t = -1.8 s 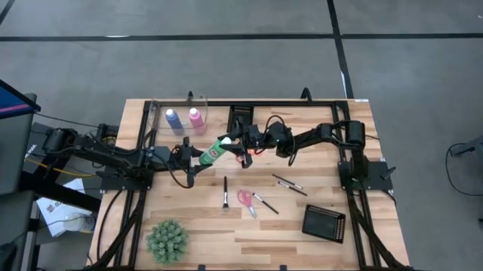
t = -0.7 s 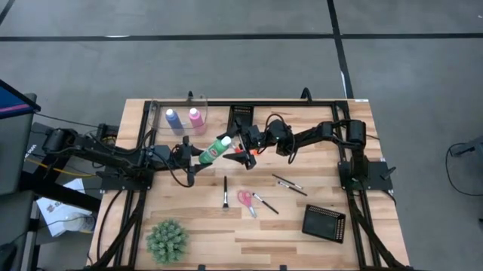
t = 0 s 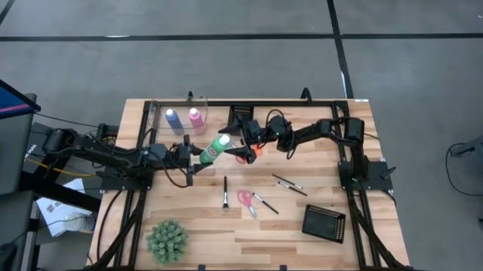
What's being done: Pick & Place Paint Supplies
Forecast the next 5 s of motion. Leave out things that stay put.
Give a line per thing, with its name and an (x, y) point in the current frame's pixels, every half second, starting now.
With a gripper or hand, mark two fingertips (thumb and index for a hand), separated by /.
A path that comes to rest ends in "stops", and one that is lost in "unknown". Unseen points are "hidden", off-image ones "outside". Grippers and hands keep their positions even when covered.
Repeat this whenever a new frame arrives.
green paint bottle: (214, 149) (218, 146) (220, 144) (220, 147) (220, 150) (221, 152) (221, 154) stops
robot's left gripper: (212, 153)/(213, 162) (218, 149)/(219, 158) (221, 147)/(223, 157) (221, 148)/(223, 157) (219, 147)/(221, 159) (206, 142)/(208, 155) (211, 141)/(213, 156) (219, 139)/(220, 155) (222, 139)/(223, 152) (223, 143)/(224, 150) (223, 144)/(223, 150)
robot's right gripper: (224, 149)/(219, 131) (222, 153)/(218, 136) (221, 153)/(217, 136) (215, 153)/(212, 141) (214, 152)/(212, 145) (214, 156)/(212, 149) (215, 159)/(213, 152) (215, 161)/(214, 155) stops

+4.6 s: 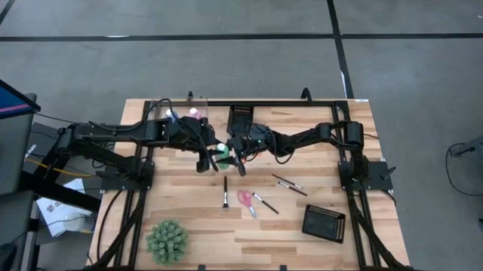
green paint bottle: (222, 157) (221, 156) (219, 152) (215, 151) (210, 151) (198, 144) (183, 133) (166, 120) (159, 111) (163, 106) (177, 103)
robot's left gripper: (223, 144)/(224, 149) (222, 144)/(222, 150) (210, 141)/(210, 147) (207, 141)/(208, 147) (203, 141)/(204, 147) (194, 138)/(195, 144) (172, 125)/(175, 129) (152, 112)/(156, 116) (147, 103)/(152, 106) (153, 92)/(158, 95) (169, 90)/(174, 93)
robot's right gripper: (215, 161)/(214, 154) (216, 164)/(213, 153) (215, 163)/(212, 149) (214, 164)/(212, 146) (216, 157)/(213, 139) (237, 164)/(233, 145) (247, 181)/(240, 164) (249, 197)/(240, 179) (250, 201)/(241, 184) stops

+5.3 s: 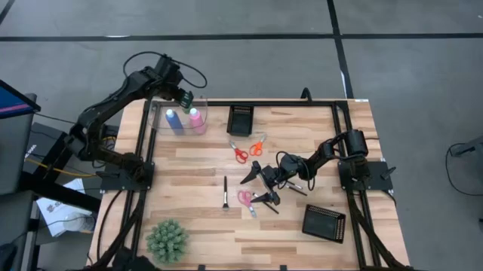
hand on the left: outside outside outside outside (1, 257)/(6, 253) (1, 251)/(10, 245) stops
robot's left gripper: (178, 93)/(182, 95) (182, 95)/(186, 97) (183, 96)/(187, 98) (183, 96)/(188, 98) (180, 94)/(188, 98) (178, 82)/(187, 89) (196, 95)/(198, 108) (203, 152)/(200, 164) (203, 157)/(201, 168) stops
robot's right gripper: (250, 201)/(241, 184) (250, 201)/(241, 184) (249, 201)/(241, 184) (249, 200)/(241, 184) (249, 200)/(241, 184) (249, 200)/(241, 184) (247, 193)/(240, 176) (244, 187)/(239, 170) (244, 188)/(239, 170) (242, 185)/(238, 171) (228, 186)/(226, 170)

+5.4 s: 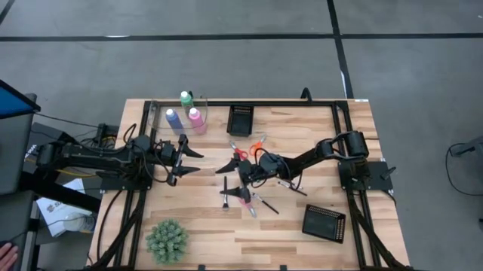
robot's left gripper: (203, 157)/(201, 168) (203, 156)/(200, 167) (204, 157)/(201, 168) (207, 158)/(205, 169) (210, 157)/(208, 168) (210, 157)/(209, 168) (197, 156)/(195, 167) (194, 158)/(192, 170) (195, 163)/(193, 175) stops
robot's right gripper: (220, 191)/(216, 172) (218, 192)/(214, 174) (216, 187)/(215, 170) (216, 184)/(215, 167) (216, 186)/(215, 169) (232, 187)/(231, 170) (258, 187)/(258, 170) (260, 188)/(259, 171) (259, 187)/(259, 170) (258, 185)/(258, 168) (253, 188)/(254, 171)

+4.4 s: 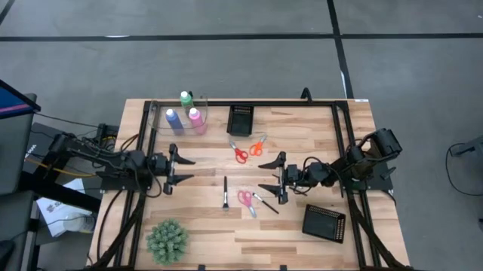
robot's left gripper: (195, 164)/(194, 175) (196, 164)/(195, 175) (197, 163)/(197, 174) (197, 163)/(196, 174) (205, 166)/(204, 177) (212, 169)/(211, 180) (205, 169)/(203, 180) stops
robot's right gripper: (258, 184)/(258, 167) (258, 188)/(257, 172) (243, 195)/(243, 179) (237, 206)/(237, 188) (239, 210)/(239, 192) (245, 201)/(247, 186) (243, 200)/(244, 185) (241, 211)/(243, 197) (245, 206)/(248, 192) (248, 199)/(248, 196) (246, 198)/(246, 198)

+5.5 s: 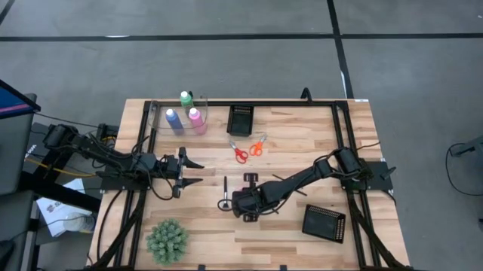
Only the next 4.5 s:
pink scissors: hidden hidden hidden hidden hidden (245, 197) (241, 182) (240, 160) (238, 133) hidden
robot's right gripper: (243, 194)/(243, 194) (242, 201)/(242, 194) (240, 209)/(239, 193) (241, 205)/(241, 194) (240, 203)/(240, 202) (239, 201)/(239, 201) (236, 183)/(236, 183) (236, 160)/(236, 160) (235, 131)/(235, 131) (228, 115)/(228, 115)

